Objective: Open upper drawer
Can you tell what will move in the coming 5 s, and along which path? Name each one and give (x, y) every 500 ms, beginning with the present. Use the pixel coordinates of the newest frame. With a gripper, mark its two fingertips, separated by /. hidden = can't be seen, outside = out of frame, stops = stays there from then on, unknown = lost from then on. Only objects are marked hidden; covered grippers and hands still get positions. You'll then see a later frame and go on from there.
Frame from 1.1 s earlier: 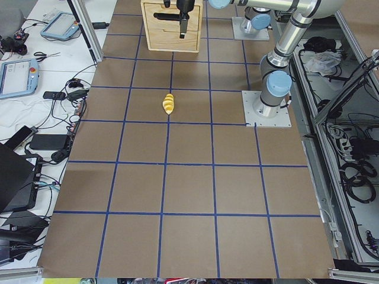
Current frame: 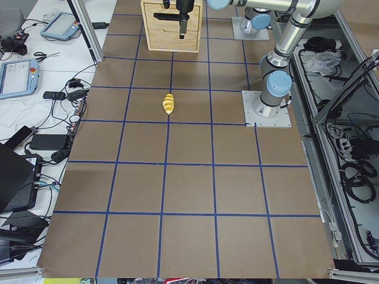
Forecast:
wooden drawer with black handle: (172, 9) (172, 9) (172, 9) (172, 9) (172, 10) (172, 11) (171, 21) (170, 29) (170, 33) stops
black gripper: (182, 38)/(182, 33) (178, 36)/(178, 31) (174, 34)/(175, 29) (172, 32)/(172, 26) (170, 32)/(170, 27) (167, 37)/(168, 32) (166, 47)/(166, 41) (166, 56)/(166, 50) (167, 57)/(167, 51) (170, 50)/(170, 44) (173, 47)/(174, 42)

